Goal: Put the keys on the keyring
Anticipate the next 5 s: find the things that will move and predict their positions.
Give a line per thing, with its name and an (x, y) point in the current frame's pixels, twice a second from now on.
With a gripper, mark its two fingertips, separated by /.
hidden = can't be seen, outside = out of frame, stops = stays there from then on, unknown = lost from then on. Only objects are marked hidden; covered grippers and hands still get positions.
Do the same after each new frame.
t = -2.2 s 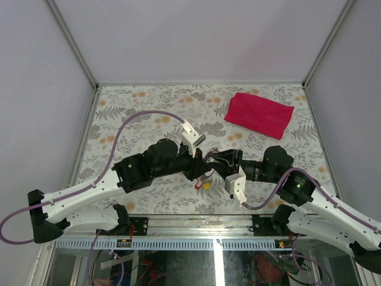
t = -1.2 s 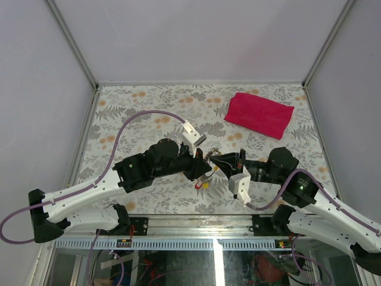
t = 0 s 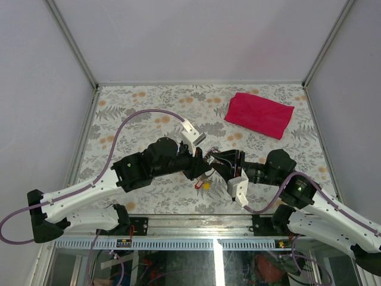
robot's right gripper: (210, 164)/(211, 155) (211, 162)/(211, 154) (209, 162)/(208, 154) (208, 160)/(208, 155) (208, 156)/(208, 156) (209, 154)/(209, 154) (212, 152)/(212, 152) (212, 152)/(212, 152) (210, 153)/(211, 151) stops

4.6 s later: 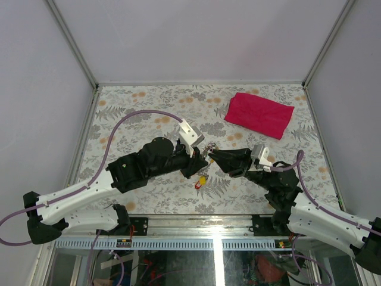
large metal keyring with tags: (206, 159) (206, 159) (206, 160) (206, 159) (205, 156) (209, 165) (212, 167) (212, 168) (211, 169) (210, 171) (209, 173)
robot's left gripper: (207, 160)/(208, 162) (207, 160)/(208, 162) (207, 160)/(208, 162) (207, 160)/(208, 162) (206, 154)/(209, 158) (196, 148)/(198, 152) (211, 158)/(212, 163) (212, 159)/(212, 162) (214, 160)/(214, 160) (210, 161)/(210, 161) (208, 164)/(208, 164)
robot's right gripper: (209, 153)/(211, 150) (209, 154)/(211, 149) (209, 152)/(209, 152) (208, 150)/(208, 150) (208, 145)/(208, 145) (213, 154)/(213, 154) (216, 158)/(216, 158) (215, 159)/(215, 159) (215, 161)/(215, 161) (220, 165)/(221, 159) (217, 163)/(219, 155)

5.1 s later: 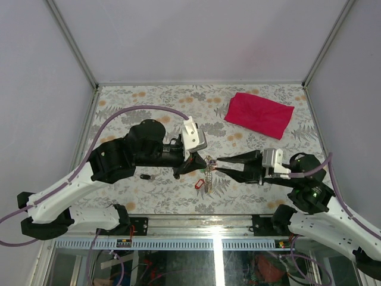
large metal keyring with tags: (208, 173) (204, 175) (206, 175) (204, 173) (204, 175) (205, 176) (204, 177) (202, 178) (203, 173) (193, 165) (183, 160)
robot's left gripper: (207, 165)/(207, 165) (206, 166)/(206, 166) (206, 166)/(206, 166) (199, 161)/(200, 167) (202, 162)/(203, 168) (204, 163)/(205, 171) (206, 164)/(207, 170) (208, 167)/(208, 168) (206, 165)/(206, 165) (193, 156)/(193, 156) (177, 147)/(177, 147)
robot's right gripper: (215, 166)/(217, 158) (209, 168)/(210, 160) (206, 166)/(206, 166) (206, 166)/(206, 166) (207, 166)/(207, 166) (207, 166)/(207, 166) (207, 168)/(207, 168) (207, 168)/(207, 168) (217, 168)/(219, 158) (221, 158)/(226, 153) (212, 165)/(219, 163)

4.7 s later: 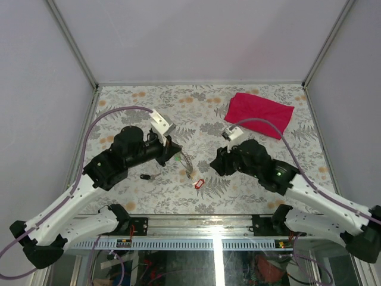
large metal keyring with tags: (185, 161) (181, 159) (179, 158) (179, 159) (180, 159) (178, 158) (177, 158) (180, 159) (180, 157) (182, 152) (190, 149)
key with red tag: (199, 184) (199, 184) (199, 184) (199, 184) (199, 184) (199, 184) (199, 184) (199, 184) (204, 168) (212, 152) (211, 140)
robot's left gripper: (182, 148)/(182, 148) (175, 146)/(175, 146) (174, 145)/(174, 145) (175, 146)/(175, 146) (175, 146)/(175, 146) (176, 146)/(176, 146) (176, 146)/(176, 146) (176, 146)/(176, 146) (177, 146)/(177, 146) (181, 140)/(181, 140) (188, 137)/(188, 137)
robot's right gripper: (211, 164)/(218, 159) (206, 172)/(212, 170) (200, 174)/(204, 171) (199, 177)/(204, 174) (200, 180)/(204, 177) (202, 183)/(205, 181) (204, 183)/(207, 182) (205, 182)/(205, 181) (208, 166)/(208, 166) (217, 150)/(217, 150) (213, 134)/(213, 134)

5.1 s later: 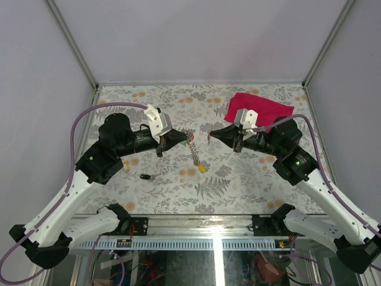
large metal keyring with tags: (192, 149) (191, 147) (186, 148) (190, 148) (188, 147) (185, 147) (187, 148) (188, 149) (192, 160) (195, 170) (201, 174)
key with red tag: (209, 138) (199, 141) (193, 142) (192, 142) (192, 140) (191, 138) (189, 139) (189, 143) (193, 153) (198, 164) (204, 168)
robot's left gripper: (188, 136)/(188, 136) (187, 134)/(187, 134) (187, 134)/(187, 134) (187, 134)/(187, 134) (187, 134)/(187, 134) (186, 134)/(186, 134) (187, 135)/(187, 135) (186, 140)/(186, 140) (192, 150)/(192, 150) (195, 160)/(195, 160) (203, 164)/(203, 164)
robot's right gripper: (211, 133)/(211, 133) (199, 135)/(199, 135) (193, 137)/(193, 137) (191, 136)/(191, 136) (191, 133)/(191, 133) (192, 132)/(192, 132) (189, 135)/(190, 132) (203, 143)/(205, 133) (209, 150)/(210, 140) (223, 161)/(224, 149) (217, 162)/(217, 151)

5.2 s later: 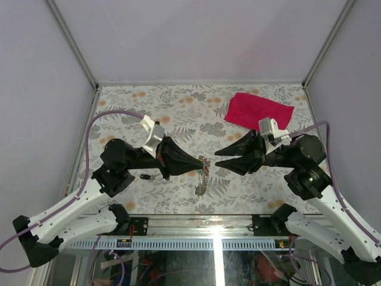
large metal keyring with tags: (202, 175) (205, 173) (207, 172) (206, 173) (212, 172) (220, 176) (212, 178) (210, 181) stops
key with red tag: (206, 169) (208, 167) (208, 166) (208, 167) (217, 168) (225, 172) (219, 175) (217, 177) (215, 179) stops
robot's left gripper: (204, 164)/(204, 164) (205, 162)/(205, 162) (207, 161)/(207, 161) (206, 161)/(206, 162) (201, 154)/(202, 161) (207, 156)/(208, 163) (211, 163)/(211, 170) (214, 169)/(213, 175) (214, 170)/(213, 174) (214, 174)/(214, 174) (209, 169)/(209, 169)
robot's right gripper: (215, 162)/(215, 153) (210, 164)/(210, 157) (209, 164)/(208, 159) (208, 163)/(208, 163) (217, 162)/(217, 162) (223, 166)/(223, 166) (217, 170)/(217, 170) (215, 173)/(215, 173) (214, 174)/(214, 174) (214, 174)/(214, 174) (214, 169)/(215, 162)

